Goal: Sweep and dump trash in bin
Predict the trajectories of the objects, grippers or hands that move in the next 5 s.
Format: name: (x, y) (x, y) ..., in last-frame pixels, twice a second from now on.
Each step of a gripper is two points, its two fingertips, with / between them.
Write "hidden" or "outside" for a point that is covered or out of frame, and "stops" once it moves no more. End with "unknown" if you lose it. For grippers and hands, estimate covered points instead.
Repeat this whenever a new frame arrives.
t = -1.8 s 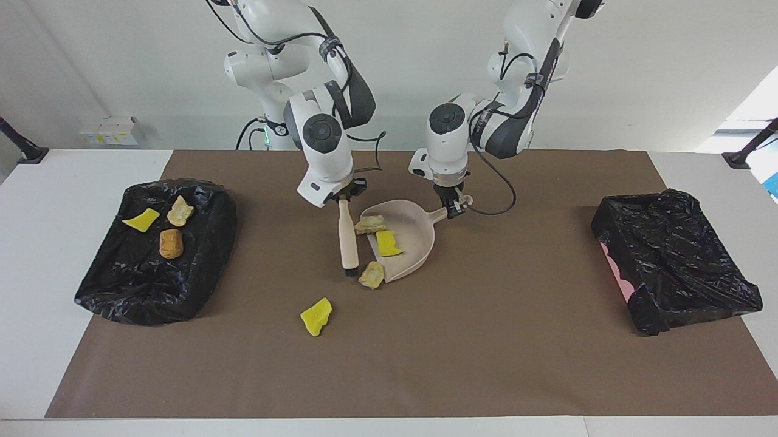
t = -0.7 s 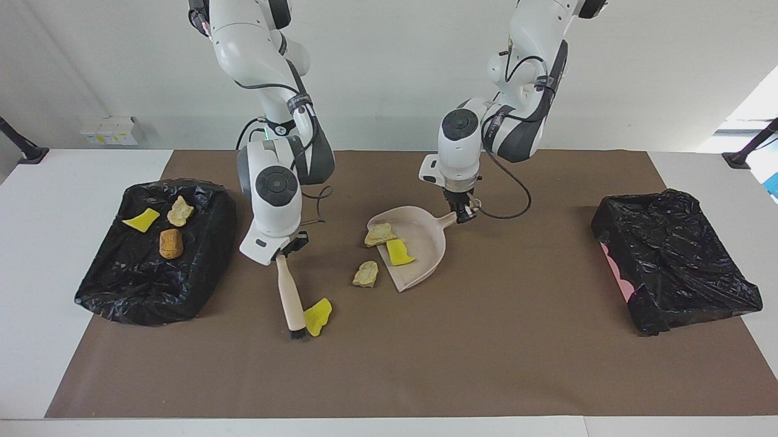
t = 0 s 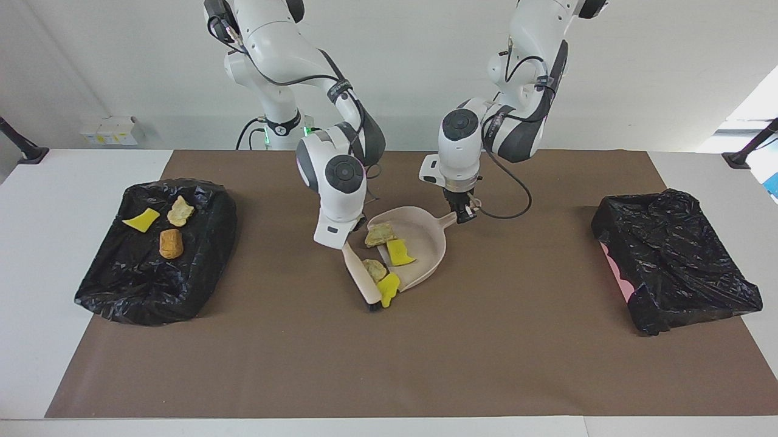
beige hand brush: (360, 272) (392, 243) (379, 245) (363, 243) (353, 237) (394, 220) (385, 220) (385, 201) (405, 188) stops
beige dustpan: (412, 244) (413, 247) (417, 250) (422, 249) (423, 246) (427, 242) (429, 242) (484, 241) (577, 234) (648, 224) (694, 222)
yellow sponge scrap: (399, 251) (417, 241) (425, 243) (430, 243) (432, 240) (438, 235) (442, 234) (497, 233) (591, 224) (664, 214) (702, 212)
yellow sponge scrap: (388, 289) (422, 262) (433, 263) (436, 265) (435, 262) (438, 259) (439, 260) (494, 260) (597, 254) (674, 242) (710, 240)
bread piece: (381, 233) (393, 231) (390, 234) (387, 236) (388, 231) (416, 222) (422, 222) (473, 219) (560, 213) (629, 203) (664, 201)
bread piece: (374, 271) (406, 245) (405, 258) (406, 257) (406, 254) (416, 249) (416, 249) (468, 247) (564, 243) (635, 230) (666, 225)
robot's left gripper: (455, 214)/(460, 222) (456, 216)/(461, 224) (463, 220)/(468, 228) (470, 223)/(475, 232) (472, 223)/(476, 232) (473, 220)/(477, 228) (478, 221)/(482, 229) (530, 221)/(534, 230) (633, 199)/(643, 207) (707, 183)/(719, 191) (761, 179)/(771, 188)
robot's right gripper: (335, 241)/(343, 237) (372, 210)/(379, 206) (361, 212)/(369, 209) (344, 209)/(352, 206) (340, 204)/(348, 202) (385, 189)/(393, 187) (380, 187)/(388, 186) (371, 170)/(380, 169) (399, 156)/(407, 155) (400, 162)/(408, 162) (399, 165)/(414, 164)

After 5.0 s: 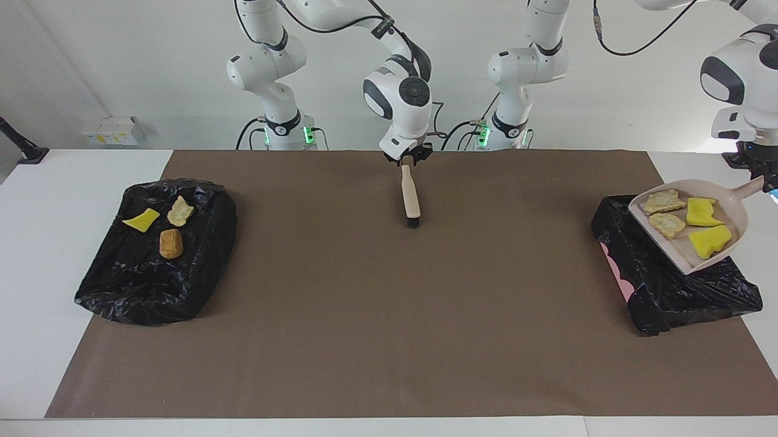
beige dustpan: (693, 222) (709, 216) (722, 205) (726, 192) (720, 193) (706, 201) (638, 223) (571, 245) (509, 267) (462, 288) (443, 304)
yellow sponge scrap: (701, 212) (713, 205) (678, 212) (649, 216) (633, 207) stops
yellow sponge scrap: (710, 240) (708, 237) (677, 233) (664, 231) stops
bread piece: (664, 202) (680, 193) (691, 184) (686, 175) (617, 206) (575, 231) hidden hidden (575, 231) stops
bread piece: (667, 225) (643, 237) (636, 240) stops
robot's left gripper: (760, 180)/(771, 188) outside outside outside outside (767, 140)/outside (696, 168)/(708, 176) (601, 190)/(614, 195) (518, 209)/(531, 212) (451, 235)/(462, 236) (428, 252)/(439, 252)
robot's right gripper: (399, 165)/(414, 164) (385, 161)/(416, 161) (353, 162)/(388, 161) (299, 170)/(337, 164) (231, 180)/(272, 173) (193, 168)/(236, 164) (173, 160)/(217, 155) (171, 159)/(215, 154) (169, 158)/(213, 153) (164, 144)/(210, 140) (164, 144)/(210, 140)

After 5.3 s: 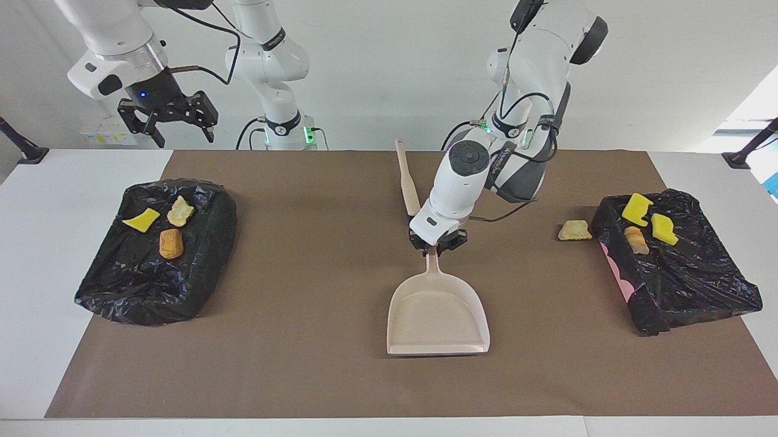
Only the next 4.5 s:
robot's left gripper: (425, 254)/(437, 254) (420, 254)/(441, 254) (432, 247)/(467, 246) (493, 233)/(530, 233) (542, 217)/(580, 221) (559, 212)/(597, 216) (582, 189)/(624, 193) (602, 154)/(647, 158) (598, 139)/(643, 143) (591, 135)/(636, 139)

